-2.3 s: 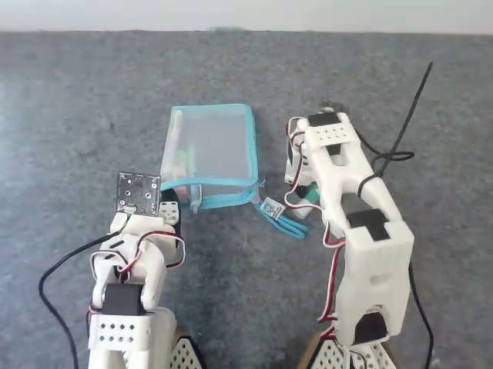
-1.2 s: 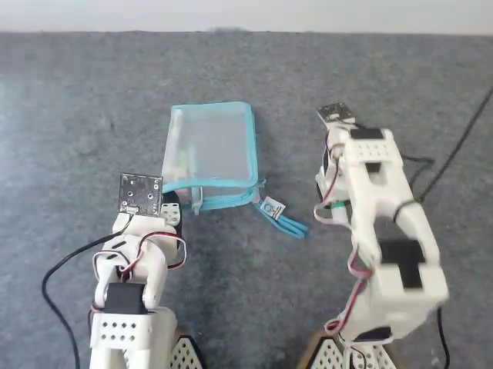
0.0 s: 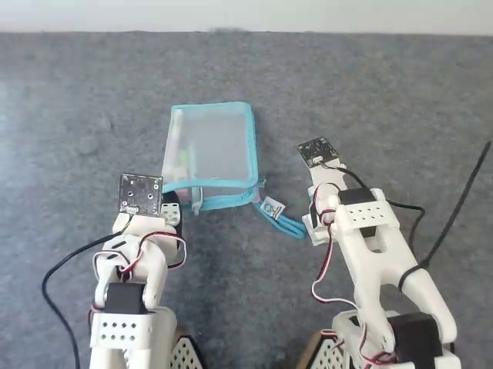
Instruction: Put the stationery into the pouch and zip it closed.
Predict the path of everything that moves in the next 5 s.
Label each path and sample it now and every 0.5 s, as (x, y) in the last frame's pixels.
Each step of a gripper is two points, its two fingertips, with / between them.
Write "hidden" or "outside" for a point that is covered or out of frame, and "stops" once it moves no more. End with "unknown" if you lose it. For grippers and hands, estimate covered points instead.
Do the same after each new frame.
clear mesh pouch with blue trim: (210, 155) (210, 155) (210, 155) (210, 155) (208, 154) (200, 151) (197, 154) (178, 151) (184, 150) (190, 151) (190, 151)
green and white glue stick: (327, 209) (324, 208) (309, 198) (253, 226) (221, 196) (201, 148) (193, 142) hidden hidden hidden (183, 112)
white pen: (173, 148) (173, 148) (173, 148) (173, 148) (170, 148) (161, 148) (159, 148) (151, 147) (159, 148) (164, 143) (164, 138)
light blue pen: (194, 178) (194, 178) (194, 178) (194, 178) (193, 177) (191, 172) (191, 170) (181, 156) (189, 152) (198, 145) (201, 141)
pink eraser: (180, 184) (180, 184) (180, 184) (180, 184) (180, 184) (180, 182) (181, 180) (180, 161) (186, 155) (191, 154) (193, 152)
small green highlighter: (183, 160) (183, 160) (183, 160) (183, 160) (181, 159) (175, 158) (177, 158) hidden hidden hidden (193, 140)
left gripper: (162, 190)/(168, 190) (162, 190)/(168, 190) (162, 190)/(168, 190) (162, 190)/(168, 190) (163, 190)/(169, 190) (166, 191)/(172, 191) (159, 184)/(166, 185) (127, 149)/(136, 152) (130, 155)/(139, 157) (146, 177)/(153, 177) (155, 189)/(161, 189)
right gripper: (317, 208)/(339, 201) (317, 209)/(332, 204) (309, 213)/(322, 206) (259, 239)/(269, 228) (221, 204)/(231, 193) (201, 158)/(215, 148) (213, 151)/(236, 138) (290, 181)/(323, 169) (297, 202)/(329, 191) (280, 212)/(303, 198) (261, 213)/(280, 197)

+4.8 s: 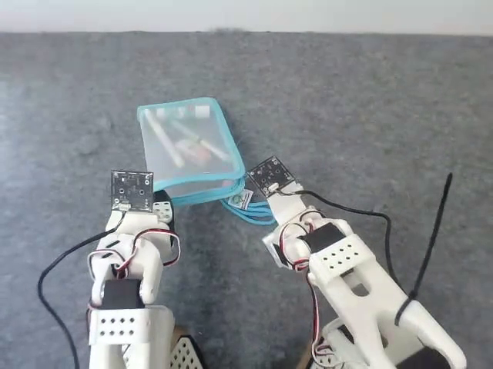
right gripper: (267, 217)/(286, 201) (252, 208)/(271, 192) (263, 206)/(277, 194) (290, 199)/(306, 191) (290, 198)/(308, 190) (273, 200)/(291, 189) (242, 205)/(260, 191) (235, 204)/(253, 190) (242, 200)/(260, 189) (245, 198)/(261, 189) (248, 197)/(261, 189)

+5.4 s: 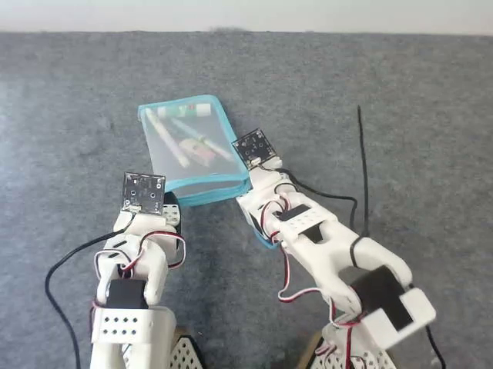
clear mesh pouch with blue trim: (193, 150) (193, 150) (193, 150) (231, 159) (255, 166) (238, 167) (209, 162) (212, 159) stops
green and white glue stick: (184, 111) (184, 111) (184, 111) (236, 121) (268, 127) (249, 124) (220, 119) stops
white pen: (167, 138) (167, 138) (167, 138) (210, 143) (237, 147) (218, 145) (190, 140) stops
light blue pen: (203, 139) (203, 139) (203, 139) (243, 154) (269, 164) (251, 160) (222, 152) (226, 151) stops
pink eraser: (197, 151) (197, 151) (197, 151) (233, 164) (257, 173) (239, 168) (210, 160) (215, 159) stops
small green highlighter: (197, 141) (197, 141) (197, 141) (237, 157) (262, 166) (245, 163) (219, 156) (222, 154) stops
left gripper: (163, 191)/(169, 191) (163, 191)/(169, 191) (163, 191)/(169, 191) (187, 196)/(193, 197) (203, 199)/(209, 202) (181, 196)/(188, 198) (150, 190)/(156, 191) (159, 191)/(165, 191) (163, 191)/(169, 191) stops
right gripper: (250, 195)/(262, 188) (252, 194)/(260, 189) (270, 197)/(278, 191) (245, 223)/(251, 216) (229, 243)/(234, 234) (238, 235)/(247, 223) (246, 215)/(260, 200) (227, 219)/(245, 204) (233, 223)/(251, 207) (245, 224)/(265, 210) (240, 226)/(264, 215)

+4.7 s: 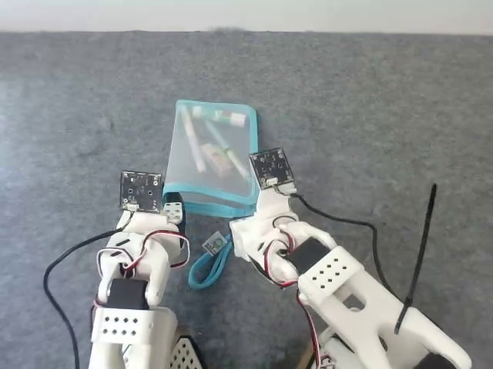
clear mesh pouch with blue trim: (213, 158) (213, 158) (213, 157) (213, 155) (214, 156) (219, 157) (255, 171) (274, 183) (272, 185) (258, 179) (255, 178)
green and white glue stick: (219, 116) (219, 116) (218, 116) (216, 115) (217, 115) (226, 117) (283, 136) (315, 156) (314, 159) (291, 149) (284, 146)
white pen: (193, 139) (193, 139) (192, 139) (192, 138) (191, 138) (199, 139) (239, 151) (259, 162) (258, 163) (242, 160) (237, 159)
light blue pen: (228, 150) (228, 150) (228, 149) (227, 148) (227, 148) (232, 148) (271, 166) (289, 176) (287, 175) (270, 169) (265, 169)
pink eraser: (216, 158) (216, 158) (216, 158) (216, 155) (215, 157) (221, 157) (252, 166) (266, 171) (264, 171) (248, 165) (243, 163)
small green highlighter: (223, 153) (223, 153) (223, 152) (222, 150) (221, 151) (227, 150) (258, 168) (274, 184) (277, 188) hidden hidden
left gripper: (163, 191)/(169, 191) (163, 191)/(169, 191) (163, 191)/(170, 191) (163, 191)/(170, 191) (163, 191)/(170, 191) (165, 191)/(172, 191) (182, 191)/(189, 193) (191, 190)/(198, 192) (190, 189)/(197, 191) (182, 190)/(189, 193) (181, 193)/(188, 195)
right gripper: (239, 221)/(264, 211) (240, 227)/(264, 218) (239, 222)/(262, 219) (245, 216)/(259, 214) (263, 220)/(271, 216) (278, 221)/(285, 215) (242, 244)/(247, 237) (235, 253)/(239, 246) (239, 254)/(242, 246) (249, 248)/(254, 240) (254, 250)/(258, 235)

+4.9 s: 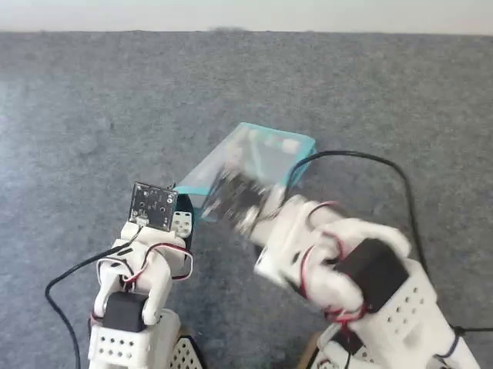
clear mesh pouch with blue trim: (247, 175) (275, 187) (284, 192) (272, 190) (271, 189) (270, 188) (270, 176) (263, 151) (259, 155) (256, 158) (254, 161)
green and white glue stick: (274, 141) (310, 160) (321, 163) (303, 152) (302, 152) (300, 151) (301, 149) (295, 133) (294, 137) (292, 141) (291, 143)
white pen: (230, 157) (257, 165) (266, 165) (252, 157) (251, 156) (250, 155) (250, 151) (246, 132) (244, 133) (241, 134) (240, 135)
light blue pen: (258, 164) (285, 182) (295, 189) (285, 183) (284, 181) (283, 181) (284, 174) (280, 148) (275, 150) (271, 152) (269, 153)
pink eraser: (236, 160) (262, 173) (271, 176) (260, 168) (258, 167) (257, 166) (258, 161) (256, 140) stops
small green highlighter: hidden hidden (282, 196) (275, 192) (274, 191) (273, 190) (274, 182) (272, 155) hidden hidden hidden
left gripper: (176, 191)/(183, 194) (194, 196)/(201, 199) (204, 201)/(210, 204) (200, 204)/(207, 207) (199, 202)/(205, 205) (198, 201)/(204, 203) (186, 192)/(201, 195) (151, 172)/(195, 180) (176, 181)/(207, 186) (201, 189)/(219, 193) (218, 195)/(226, 198)
right gripper: (257, 243)/(262, 235) (246, 268)/(248, 233) (245, 286)/(251, 236) (253, 285)/(268, 236) (253, 269)/(275, 223) (254, 254)/(279, 216) (263, 225)/(275, 212) (268, 197)/(275, 190) (262, 201)/(270, 194) (257, 206)/(264, 199) (254, 210)/(261, 203)

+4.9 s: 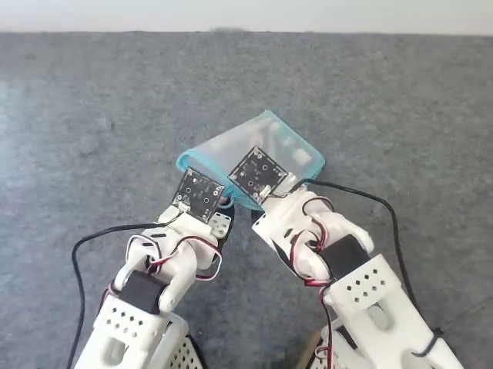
clear mesh pouch with blue trim: (253, 161) (257, 160) (254, 158) (252, 157) (264, 164) (287, 176) stops
green and white glue stick: (290, 144) (292, 141) (291, 134) (289, 128) (292, 126) (298, 127) stops
white pen: (240, 135) (240, 135) (238, 136) (236, 136) (244, 142) (258, 152) stops
light blue pen: (268, 154) (271, 152) (276, 153) (280, 154) (288, 157) (297, 162) stops
pink eraser: (255, 144) (257, 144) (257, 142) (258, 139) (265, 145) (275, 157) stops
small green highlighter: hidden hidden hidden (276, 156) (283, 164) (295, 177) stops
left gripper: (220, 196)/(228, 198) (209, 193)/(216, 195) (184, 186)/(192, 189) (160, 180)/(168, 182) (173, 186)/(189, 192) (211, 201)/(241, 214) (182, 180)/(227, 192) (169, 174)/(210, 180) (166, 194)/(210, 200) (164, 213)/(210, 221) (166, 225)/(209, 237)
right gripper: (253, 209)/(260, 202) (260, 211)/(267, 204) (284, 203)/(294, 195) (308, 194)/(321, 186) (317, 198)/(330, 191) (317, 211)/(327, 204) (303, 215)/(312, 209) (305, 210)/(317, 204) (308, 235)/(320, 228) (311, 255)/(321, 248) (311, 259)/(321, 252)

